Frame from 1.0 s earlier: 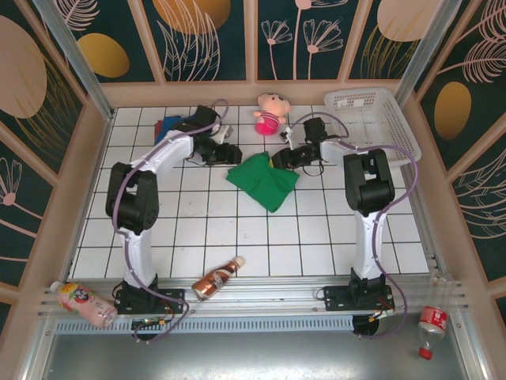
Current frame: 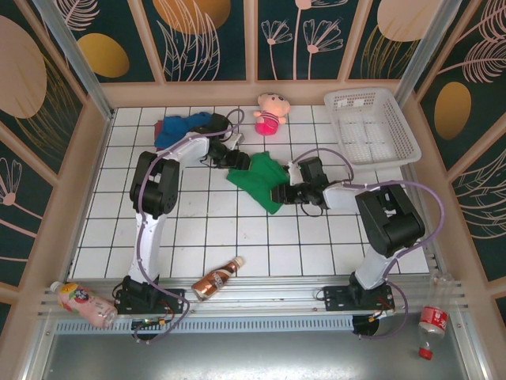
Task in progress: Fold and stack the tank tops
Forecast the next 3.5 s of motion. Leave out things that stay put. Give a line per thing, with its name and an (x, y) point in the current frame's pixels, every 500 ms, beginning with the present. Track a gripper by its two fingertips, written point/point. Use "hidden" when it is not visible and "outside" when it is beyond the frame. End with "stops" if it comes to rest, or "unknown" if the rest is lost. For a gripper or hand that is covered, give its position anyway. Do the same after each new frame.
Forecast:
green tank top: (263, 180) (266, 180) (268, 175) (242, 155) (217, 135) (200, 118) (186, 127) (183, 130)
robot's left gripper: (234, 167)/(247, 168) (242, 169)/(253, 169) (250, 160)/(251, 160) (216, 131)/(216, 131) (193, 113)/(194, 113) (182, 98)/(183, 97) (156, 124)/(157, 124) (143, 129)/(159, 127)
robot's right gripper: (272, 195)/(279, 195) (280, 195)/(286, 195) (279, 192)/(289, 191) (277, 171)/(287, 170) (275, 165)/(285, 165) (274, 163)/(284, 163) (271, 166)/(281, 166) (284, 158)/(296, 159)

